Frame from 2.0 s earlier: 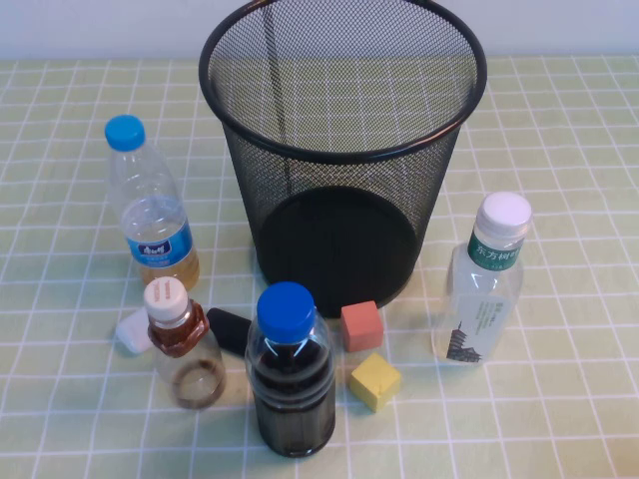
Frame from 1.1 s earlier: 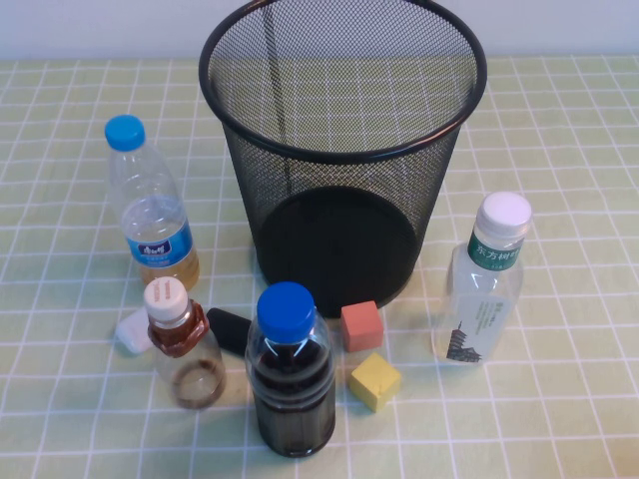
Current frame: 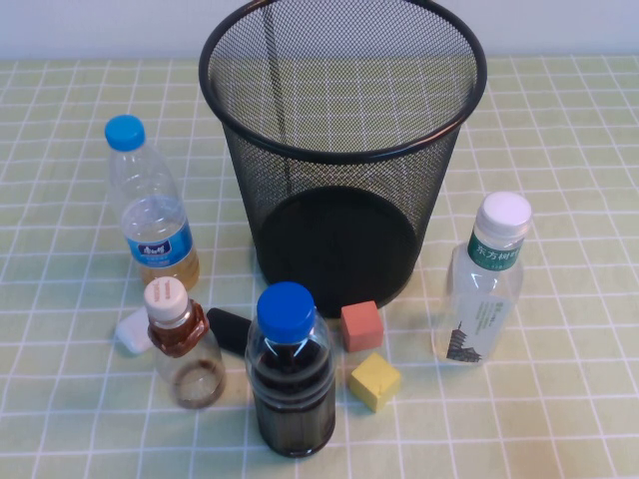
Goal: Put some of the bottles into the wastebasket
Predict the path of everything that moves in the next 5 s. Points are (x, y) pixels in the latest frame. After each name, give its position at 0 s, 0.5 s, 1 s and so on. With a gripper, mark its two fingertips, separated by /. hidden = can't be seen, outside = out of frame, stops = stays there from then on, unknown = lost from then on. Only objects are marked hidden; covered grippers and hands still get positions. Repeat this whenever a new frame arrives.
right gripper: outside outside outside outside outside (576, 164)/(627, 145) (492, 194)/(567, 172) (458, 217)/(538, 197) (469, 264)/(546, 243) (482, 271)/(559, 247) (476, 261)/(548, 239)

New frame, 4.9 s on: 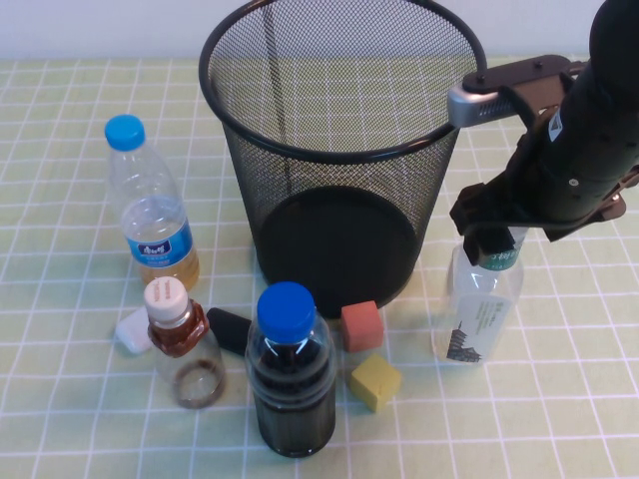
clear bottle with white cap and green label: (483, 281) (483, 281) (555, 218) (565, 98) (460, 26) (361, 102) (363, 143) (366, 138) (335, 169) (338, 218) (334, 212)
right gripper: (475, 262)/(551, 239) (477, 257)/(533, 237) (549, 198)/(595, 185) outside (411, 0)/(449, 0) (383, 67)/(422, 61) (369, 104)/(408, 95) (376, 82)/(418, 76) (402, 66)/(449, 62) (505, 23)/(569, 19) outside

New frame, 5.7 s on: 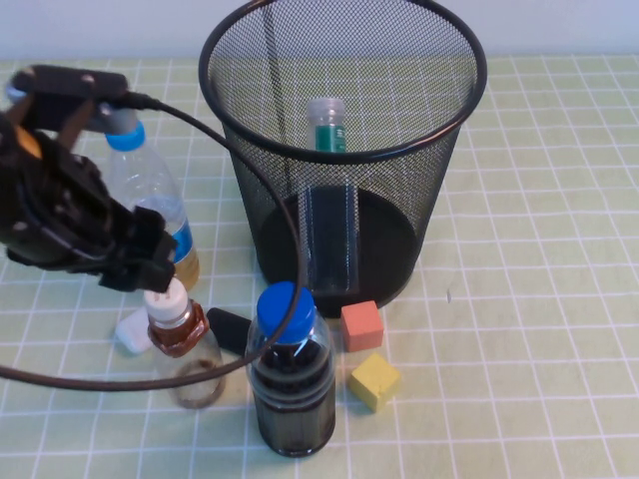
clear bottle with white cap and green label: (329, 203) (337, 203) (340, 204) stops
small clear bottle with white cap and brown label: (185, 345) (183, 345) (187, 295) (199, 222) (233, 187) (267, 151) (283, 166) (287, 209) (289, 224) stops
left gripper: (162, 289)/(118, 286) (177, 307)/(136, 295) (182, 265)/(141, 253) (186, 193)/(145, 183) (219, 151)/(178, 141) (252, 109)/(212, 99) (277, 107)/(234, 98) (270, 81)/(208, 73) (193, 68)/(130, 58) (72, 226)/(16, 246) (55, 348)/(41, 472)

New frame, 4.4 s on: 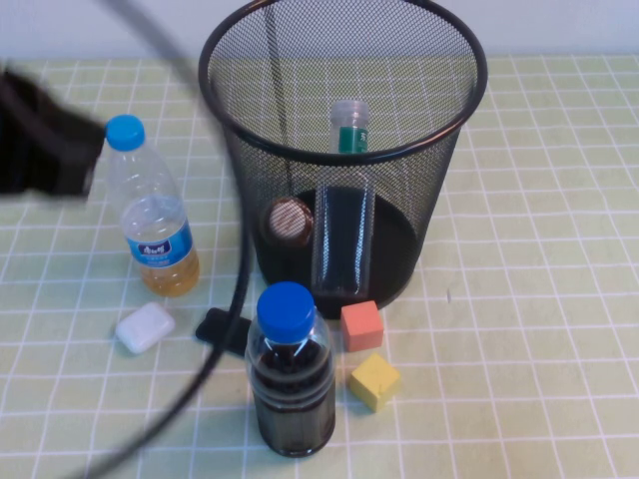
left gripper: (76, 196)/(10, 190) (56, 349)/(42, 473) (54, 343)/(36, 467) (33, 353)/(22, 471) (2, 381)/(0, 477) (2, 407)/(0, 477) (3, 432)/(0, 477) (3, 447)/(0, 477) stops

